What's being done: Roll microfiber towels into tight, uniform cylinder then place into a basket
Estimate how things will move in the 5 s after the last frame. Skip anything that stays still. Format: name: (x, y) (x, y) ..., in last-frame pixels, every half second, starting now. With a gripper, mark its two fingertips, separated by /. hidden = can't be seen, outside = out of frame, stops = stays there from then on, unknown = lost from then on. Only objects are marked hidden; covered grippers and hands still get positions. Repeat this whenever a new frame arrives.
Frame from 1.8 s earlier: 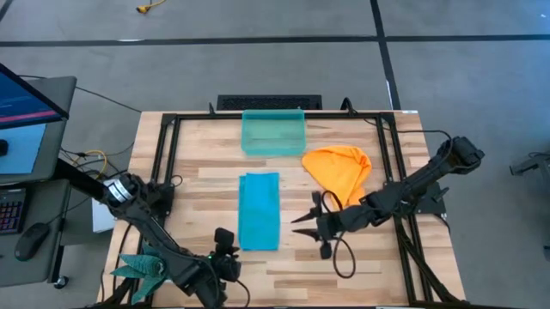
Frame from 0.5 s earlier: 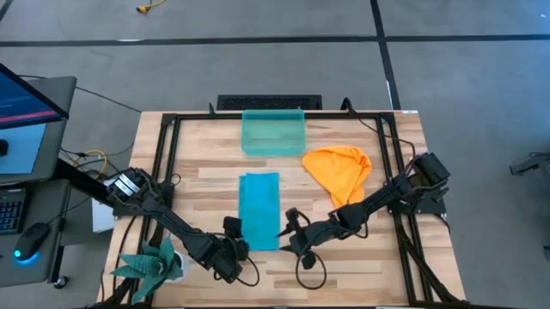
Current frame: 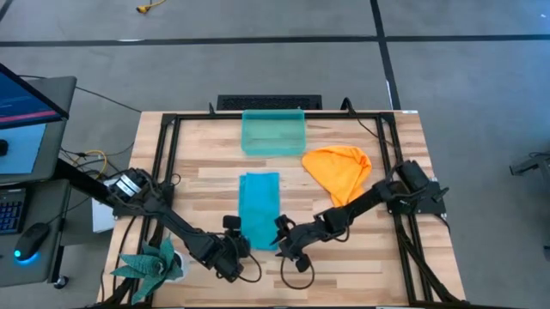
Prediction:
robot's left gripper: (245, 237)/(245, 242) (248, 233)/(248, 234) (249, 234)/(249, 234) (249, 236)/(249, 236) (242, 245)/(243, 245) (239, 244)/(239, 244) (242, 226)/(243, 227) (238, 218)/(238, 218) (238, 217)/(238, 217) (236, 217)/(237, 217) (237, 211)/(239, 214)
robot's right gripper: (275, 256)/(270, 245) (279, 253)/(274, 243) (279, 247)/(274, 237) (278, 241)/(278, 240) (277, 248)/(276, 248) (278, 248)/(278, 247) (277, 218)/(277, 218) (274, 219)/(274, 219) (276, 209)/(276, 208) (272, 199)/(272, 199) (274, 195)/(274, 194)

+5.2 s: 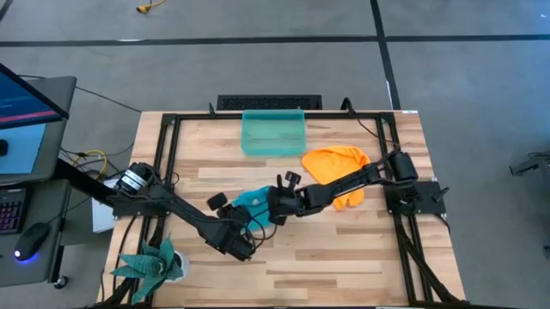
blue microfiber towel: (255, 210) (253, 209) (249, 211) (245, 213) stops
robot's left gripper: (235, 208)/(238, 213) (219, 210)/(223, 215) (214, 212)/(218, 218) (211, 217)/(215, 222) (228, 222)/(232, 228) (231, 221)/(234, 226) (245, 214)/(248, 220) (242, 217)/(245, 223) (235, 220)/(239, 226) (228, 216)/(231, 222) (228, 210)/(232, 216)
robot's right gripper: (273, 193)/(273, 193) (268, 196)/(268, 195) (259, 204)/(259, 204) (254, 198)/(254, 197) (253, 200)/(254, 194) (271, 197)/(272, 187) (290, 213)/(290, 205) (274, 217)/(275, 208) (258, 231)/(257, 223) (262, 229)/(262, 222) (267, 223)/(267, 216)

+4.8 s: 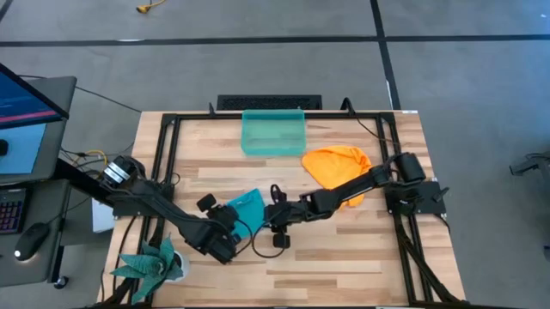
robot's left gripper: (229, 209)/(233, 214) (218, 219)/(222, 224) (221, 214)/(225, 219) (225, 216)/(231, 221) (226, 219)/(234, 225) (223, 222)/(230, 227) (217, 223)/(225, 229) (220, 219)/(229, 222) (227, 210)/(230, 212) (227, 208)/(228, 208) (224, 206)/(224, 206)
robot's right gripper: (263, 228)/(263, 221) (280, 206)/(281, 199) (287, 193)/(289, 187) (270, 195)/(273, 186) (257, 196)/(262, 186) (252, 201)/(256, 193) (254, 201)/(257, 195) (254, 203)/(256, 197) (253, 203)/(254, 200) stops

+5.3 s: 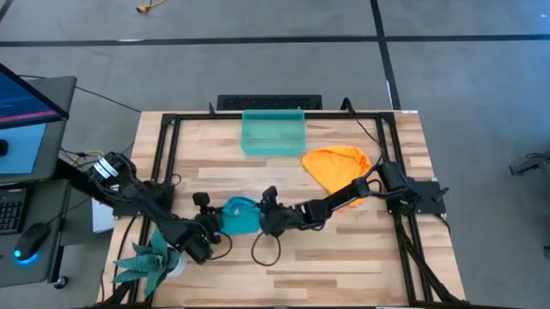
blue microfiber towel: (240, 215) (241, 224) (241, 225) (242, 226) (243, 226) (246, 227) (246, 227) (246, 227) (246, 227) (250, 227) (255, 231)
robot's left gripper: (224, 208)/(224, 208) (227, 218)/(227, 218) (224, 217)/(224, 217) (222, 218)/(221, 219) (224, 220)/(223, 220) (222, 220)/(221, 225) (214, 195)/(217, 201) (235, 194)/(238, 200) (243, 204)/(246, 210) (246, 212)/(248, 218) (248, 221)/(250, 227)
robot's right gripper: (257, 207)/(257, 206) (259, 213)/(259, 213) (261, 214)/(261, 214) (263, 216)/(263, 216) stops

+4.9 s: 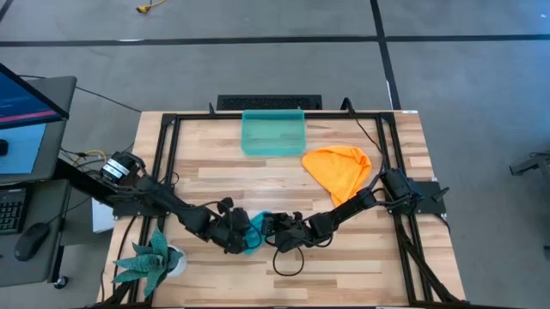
robot's right gripper: (266, 214)/(266, 214) (267, 212)/(264, 212) (268, 207)/(264, 206) (271, 201)/(268, 199) (290, 210)/(290, 203) (286, 236)/(284, 230) (277, 239)/(272, 232) (274, 233)/(269, 225) (273, 227)/(272, 226) (269, 227)/(268, 227) (268, 227)/(268, 227)

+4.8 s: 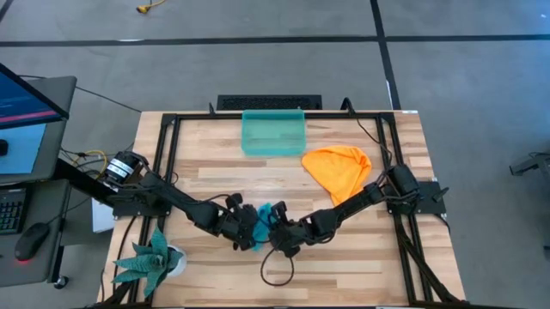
robot's right gripper: (269, 227)/(269, 227) (265, 228)/(265, 227) (262, 223)/(262, 222) (259, 212)/(259, 212) (260, 209)/(260, 209) (265, 208)/(265, 208) stops

